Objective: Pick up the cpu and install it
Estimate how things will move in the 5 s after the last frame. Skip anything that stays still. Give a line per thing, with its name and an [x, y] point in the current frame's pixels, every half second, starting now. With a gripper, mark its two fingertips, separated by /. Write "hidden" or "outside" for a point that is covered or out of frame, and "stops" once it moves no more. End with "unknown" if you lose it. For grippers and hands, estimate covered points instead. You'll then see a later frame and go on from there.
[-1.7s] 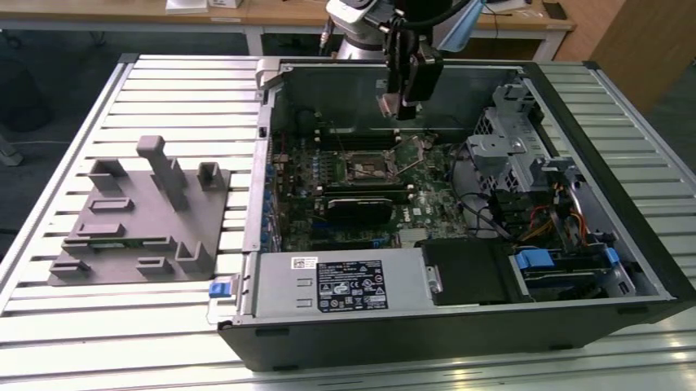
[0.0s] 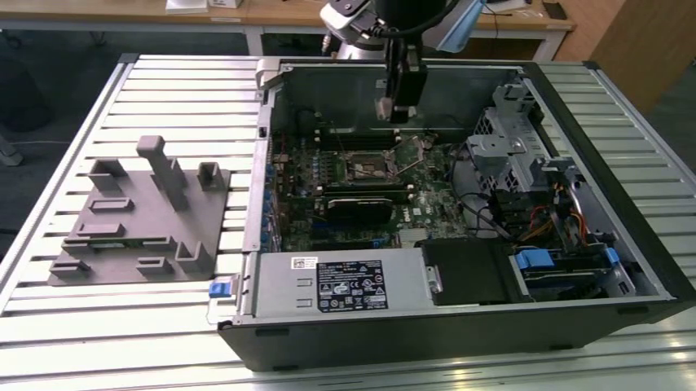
square silver CPU: [393, 110] [392, 112] [392, 115] [391, 117] [391, 119] [390, 122] [389, 124] [387, 128] [385, 131] stops
gripper: [395, 134]/[391, 113] [395, 137]/[391, 115] [394, 140]/[391, 118] [394, 142]/[390, 120] [393, 144]/[390, 122] [392, 146]/[389, 124] [391, 148]/[388, 127] [391, 152]/[386, 131] [388, 154]/[383, 133] stops

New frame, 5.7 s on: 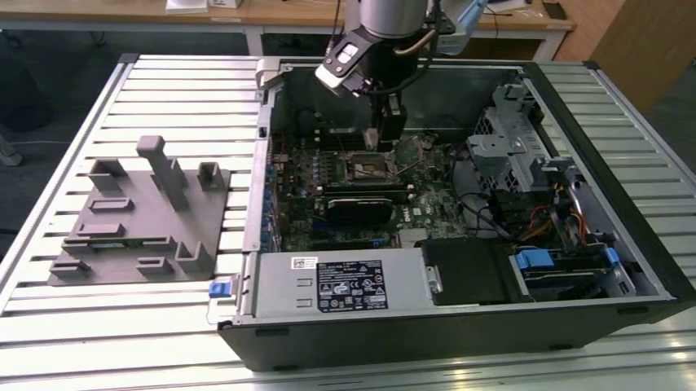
square silver CPU: [380, 138] [377, 140] [375, 143] [374, 146] [374, 148] [373, 151] [373, 154] [372, 157] [371, 158] stops
gripper: [382, 159]/[377, 139] [381, 161]/[376, 141] [377, 163]/[373, 143] [375, 166]/[371, 146] [374, 169]/[370, 150] [373, 172]/[369, 153] [373, 174]/[369, 154] [372, 175]/[369, 156] [372, 176]/[368, 157] stops

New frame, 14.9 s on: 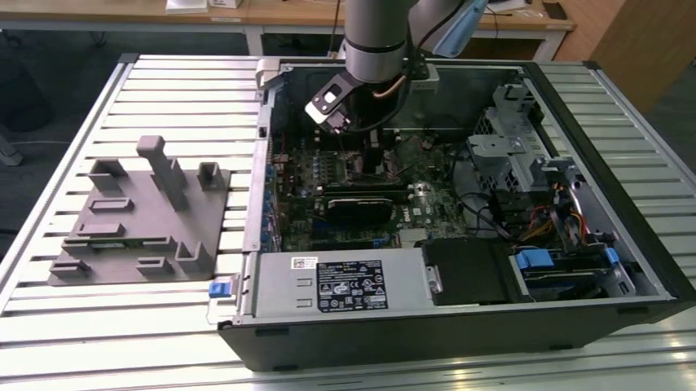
gripper: [369, 180]/[366, 159] [368, 175]/[367, 163] [368, 171]/[367, 165] [367, 167]/[367, 167] [368, 166]/[368, 166] [368, 165]/[368, 165] [368, 164]/[368, 163] [368, 162]/[368, 162] [368, 160]/[368, 159] [369, 154]/[369, 154] [370, 149]/[370, 149]

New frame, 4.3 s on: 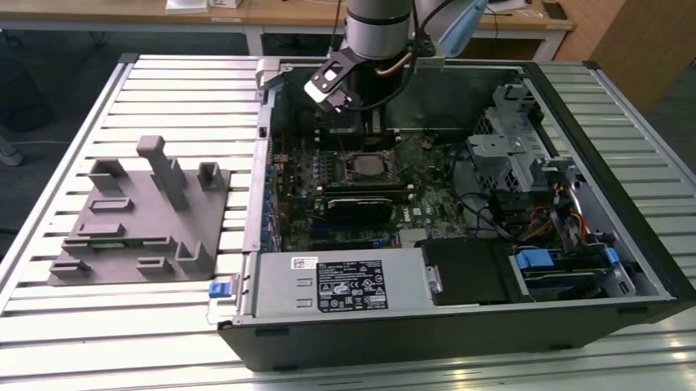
gripper: [369, 157]/[369, 156] [370, 150]/[370, 150] [370, 151]/[370, 151] [373, 153]/[373, 152] [385, 152]/[385, 152] [387, 148]/[387, 148] [398, 148]/[398, 148] [405, 149]/[405, 148] [409, 150]/[409, 150] [412, 150]/[412, 150] [415, 150]/[415, 149]

